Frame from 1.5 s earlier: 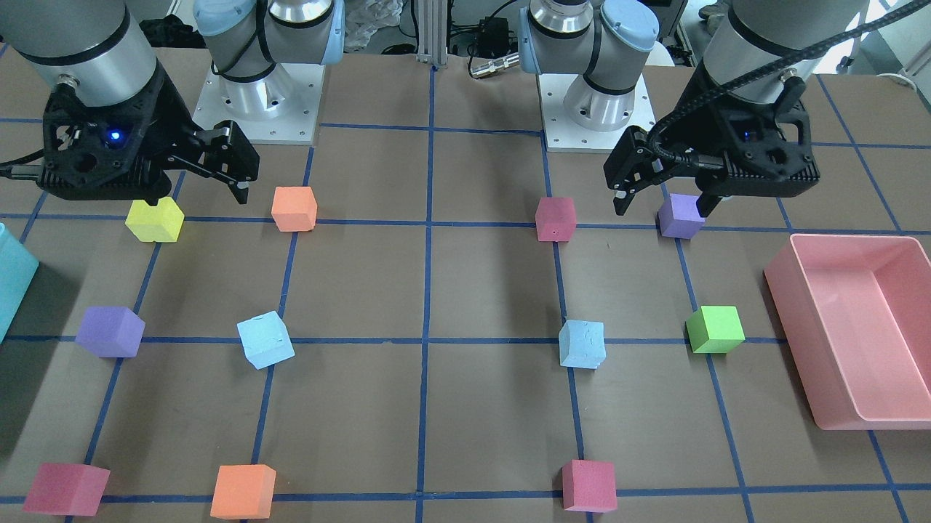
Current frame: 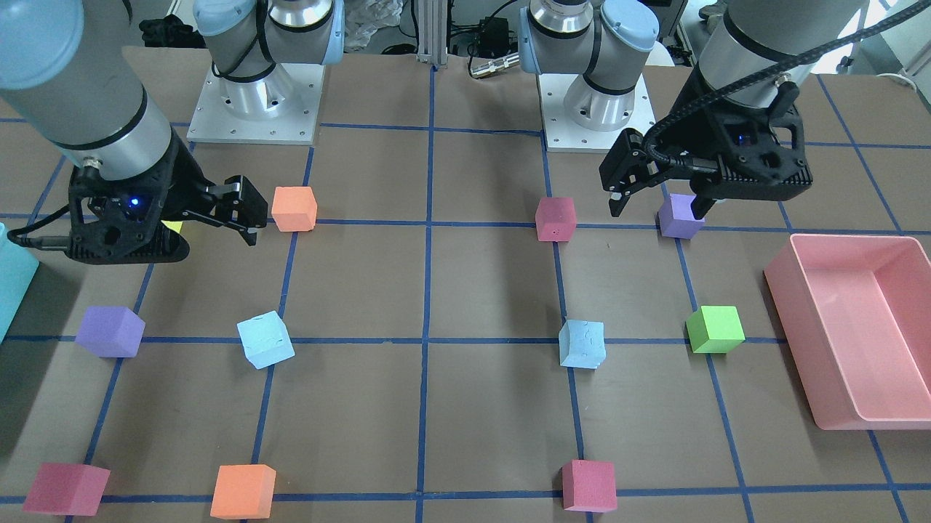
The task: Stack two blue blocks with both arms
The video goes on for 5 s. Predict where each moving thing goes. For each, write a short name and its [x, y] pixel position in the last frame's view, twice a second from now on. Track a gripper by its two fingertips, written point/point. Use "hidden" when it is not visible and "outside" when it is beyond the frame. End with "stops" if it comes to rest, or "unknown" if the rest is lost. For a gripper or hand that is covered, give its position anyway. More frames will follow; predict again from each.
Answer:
light blue block: [265, 340] [265, 340] [265, 340] [265, 340] [265, 340] [265, 340] [292, 325] [349, 293] [399, 261] [419, 250] [430, 246]
robot's left gripper: [690, 214]/[616, 212] [673, 236]/[604, 234] [647, 293]/[585, 292] [628, 323]/[571, 322] [619, 340]/[565, 339] [613, 344]/[561, 343] [609, 344]/[558, 343] [606, 339]/[555, 338] [607, 346]/[557, 345] [603, 351]/[563, 350] [598, 352]/[572, 351]
robot's right gripper: [252, 240]/[174, 243] [263, 279]/[190, 296] [282, 307]/[220, 327] [285, 329]/[228, 349] [289, 331]/[234, 350] [292, 327]/[239, 345] [284, 329]/[250, 337] [359, 288]/[327, 287] [417, 248]/[388, 246] [439, 235]/[410, 234] [448, 229]/[418, 229]

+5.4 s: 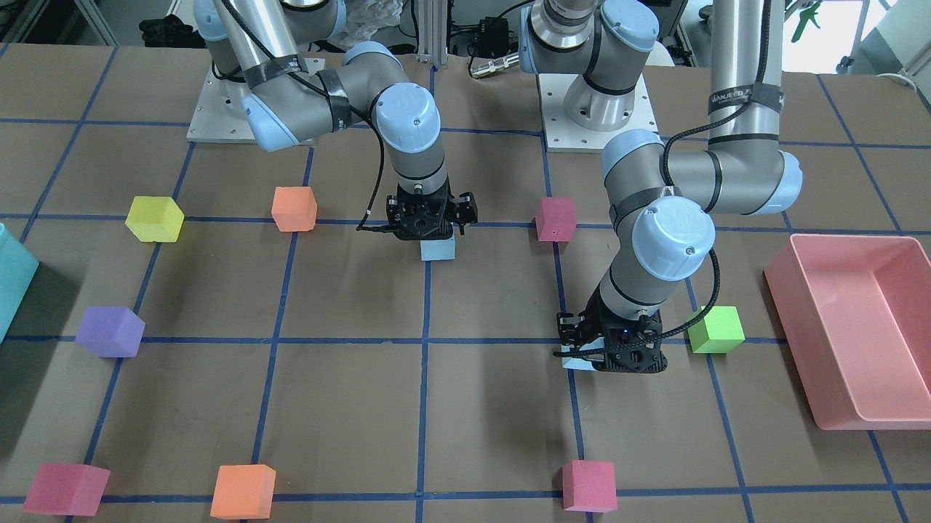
light blue block: [583, 347] [547, 312] [511, 277] [477, 246] [453, 232] [436, 222] stops
robot's left gripper: [599, 351]/[573, 351] [598, 328]/[571, 327] [548, 272]/[521, 272] [486, 245]/[459, 247] [448, 226]/[422, 226] [450, 218]/[424, 218] [449, 222]/[424, 222] [449, 225]/[421, 225] [458, 222]/[412, 223] [463, 222]/[408, 220] [581, 209]/[512, 202]
robot's right gripper: [458, 230]/[415, 231] [448, 240]/[400, 238] [393, 249]/[337, 243] [294, 254]/[227, 252] [240, 217]/[168, 213] [238, 183]/[165, 179] [240, 179]/[167, 175] stops

